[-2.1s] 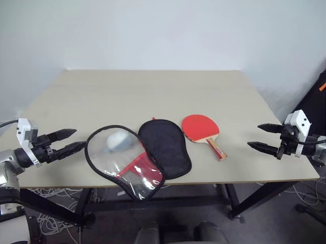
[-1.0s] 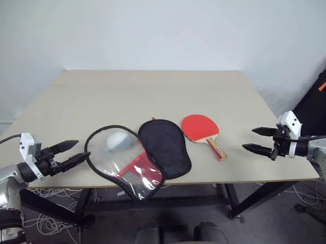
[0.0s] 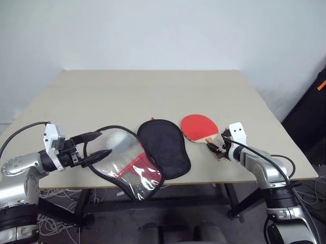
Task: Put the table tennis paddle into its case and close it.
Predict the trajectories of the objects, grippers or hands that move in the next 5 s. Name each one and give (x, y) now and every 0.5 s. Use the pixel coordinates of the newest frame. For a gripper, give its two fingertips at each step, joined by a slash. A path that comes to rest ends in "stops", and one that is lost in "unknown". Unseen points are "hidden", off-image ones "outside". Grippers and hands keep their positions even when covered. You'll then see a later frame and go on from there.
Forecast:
red table tennis paddle: (203, 133) (202, 133) (198, 111) (165, 127) (161, 140) (161, 138) (162, 139) (164, 140) stops
left gripper: (102, 133)/(113, 150) (104, 134)/(114, 151) (103, 136)/(114, 153) (102, 137)/(112, 153) (100, 136)/(111, 154) (100, 137)/(110, 154) (100, 138)/(110, 155) (99, 138)/(110, 154) (91, 137)/(101, 154) (81, 147)/(90, 165) (90, 154)/(98, 170)
right gripper: (220, 136)/(207, 144) (213, 142)/(207, 146) (208, 126)/(202, 128) (182, 140)/(176, 142) (176, 149)/(171, 153) (174, 147)/(169, 150) (175, 146)/(169, 150) (179, 145)/(170, 151) (189, 138)/(177, 143) (222, 124)/(213, 138) (234, 123)/(227, 141)

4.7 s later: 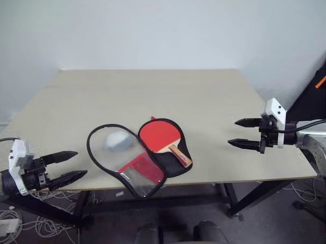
red and black paddle case: (140, 155) (142, 154) (143, 153) (157, 148) (167, 145) (167, 145) (167, 145) (170, 145) stops
left gripper: (78, 152)/(88, 171) (98, 156)/(105, 169) (118, 159)/(122, 167) (150, 150)/(153, 154) (166, 147)/(169, 148) (164, 153)/(166, 153) (164, 158)/(165, 158) (169, 155)/(171, 153) (163, 160)/(166, 155) (158, 166)/(161, 157) (162, 164)/(167, 153)
right gripper: (234, 123)/(227, 141) (235, 123)/(228, 141) (235, 123)/(228, 141) (235, 123)/(229, 142) (236, 124)/(229, 142) (234, 127)/(227, 144) (232, 129)/(224, 146) (229, 131)/(221, 148) (226, 131)/(219, 149) (224, 132)/(217, 150) (223, 132)/(216, 150)

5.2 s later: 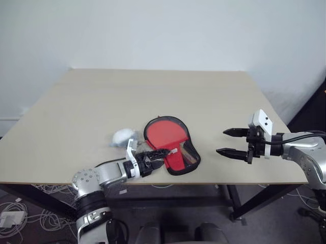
red table tennis paddle: (169, 140) (169, 140) (170, 140) (170, 140) (170, 140) (175, 147) (181, 155) (181, 159) (179, 162) (177, 162) (175, 162)
red and black paddle case: (171, 144) (172, 144) (172, 144) (172, 144) (172, 144) (178, 153) (184, 161) (183, 167) (179, 169) (177, 170) (175, 170)
blue and white plush keychain: (125, 138) (125, 138) (125, 138) (125, 138) (125, 138) (131, 141) (137, 143) (137, 146) (135, 147) stops
left gripper: (165, 162)/(171, 151) (165, 159)/(174, 148) (166, 157)/(177, 147) (165, 159)/(167, 156) (166, 160)/(168, 157) (171, 169)/(173, 167) (176, 179)/(179, 177) (174, 184)/(176, 183) (167, 185)/(170, 184) (160, 177)/(164, 178) (151, 157)/(158, 163)
right gripper: (223, 132)/(216, 150) (221, 133)/(214, 151) (218, 133)/(211, 151) (216, 134)/(209, 151) (213, 133)/(207, 150) (212, 133)/(205, 151) (211, 134)/(204, 152) (210, 134)/(203, 152) (210, 135)/(203, 153) (207, 134)/(200, 152) (199, 131)/(192, 149)

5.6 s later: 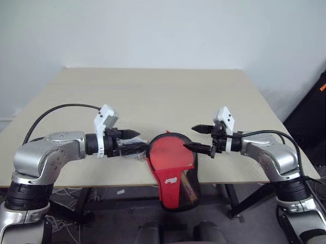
blue and white plush keychain: (133, 147) (133, 147) (134, 146) (136, 142) (137, 141) (137, 141) (137, 140) (139, 141) (140, 141) (140, 136) (142, 130)
left gripper: (141, 134)/(150, 146) (124, 138)/(136, 148) (123, 145)/(138, 153) (133, 142)/(145, 147) (139, 137)/(146, 137) (141, 130)/(143, 126) (138, 132)/(141, 128) (143, 134)/(147, 131) (144, 136)/(148, 134) (143, 130)/(148, 130) (145, 125)/(150, 125)
right gripper: (191, 128)/(183, 145) (177, 135)/(173, 140) (169, 140)/(167, 142) (168, 143)/(166, 145) (168, 145)/(166, 147) (168, 146)/(166, 148) (166, 147)/(164, 149) stops

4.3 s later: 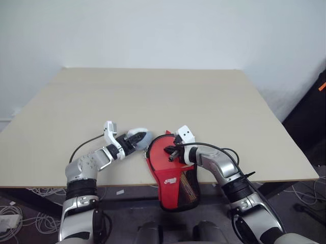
blue and white plush keychain: (140, 139) (141, 131) (144, 130) (140, 133) (138, 130) (141, 120) (150, 114) (168, 116) (180, 128) (177, 132) (176, 136)
left gripper: (142, 133)/(147, 132) (144, 126)/(149, 126) (147, 125)/(152, 125) (142, 128)/(147, 129) (139, 125)/(144, 126) (141, 116)/(147, 116) (150, 111)/(156, 111) (170, 114)/(175, 114) (179, 122)/(183, 126) (167, 115)/(172, 127) (149, 109)/(155, 128)
right gripper: (166, 148)/(164, 149) (165, 147)/(163, 148) (163, 144)/(161, 146) (162, 144)/(160, 146) (161, 146)/(159, 147) (161, 146)/(159, 148) (160, 147)/(158, 148) (160, 147)/(158, 149) (159, 148)/(157, 149) (157, 149)/(155, 150) (156, 151)/(154, 153)

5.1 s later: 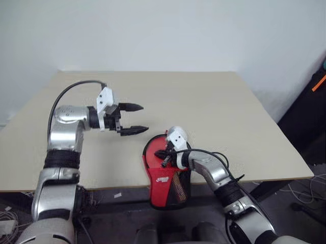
blue and white plush keychain: (177, 136) (177, 136) (177, 136) (175, 135) (173, 136) (180, 134) (190, 130) (198, 130) (196, 132) stops
left gripper: (144, 108)/(149, 128) (152, 136)/(155, 144) (162, 146)/(164, 148) (165, 149)/(167, 151) (167, 150)/(170, 152) stops
right gripper: (156, 151)/(154, 154) (176, 149)/(166, 159) (186, 131)/(175, 142) (180, 127)/(168, 139) (176, 128)/(167, 136) (182, 127)/(177, 132) (195, 124)/(190, 128) (205, 126)/(203, 127) (215, 130)/(212, 134) (213, 118)/(203, 131) (199, 119)/(186, 127)

